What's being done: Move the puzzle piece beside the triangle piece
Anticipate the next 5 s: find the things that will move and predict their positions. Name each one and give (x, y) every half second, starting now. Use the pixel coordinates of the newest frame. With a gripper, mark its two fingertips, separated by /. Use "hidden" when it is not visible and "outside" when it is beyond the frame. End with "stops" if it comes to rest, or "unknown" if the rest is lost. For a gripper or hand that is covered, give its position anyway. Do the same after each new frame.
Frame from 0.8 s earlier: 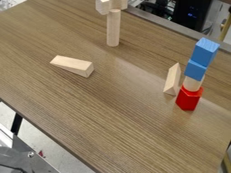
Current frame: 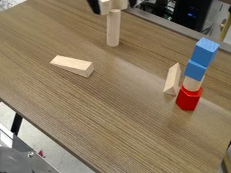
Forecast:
wooden wedge block: (74, 66) (74, 66) (74, 66) (74, 66) (74, 66) (74, 66) (74, 66) (74, 66) (74, 66) (74, 64) (75, 53)
black robot gripper: (97, 14)/(132, 7) (120, 18)/(156, 12) (127, 26)/(162, 20) (110, 42)/(138, 32) (94, 58)/(114, 43) (78, 68)/(94, 52) (75, 71)/(91, 55) (74, 71)/(89, 55) (75, 72)/(89, 57) (75, 72)/(86, 59) (76, 62)/(87, 47)

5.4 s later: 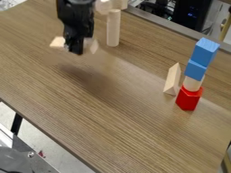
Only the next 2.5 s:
wooden wedge block: (76, 44) (84, 25) (110, 26) (123, 34) (132, 55) (136, 69)
black robot gripper: (78, 54)/(88, 38) (83, 35)/(95, 19) (100, 37)/(119, 26) (112, 42)/(135, 40) (121, 58)/(143, 62) (126, 70)/(145, 76)

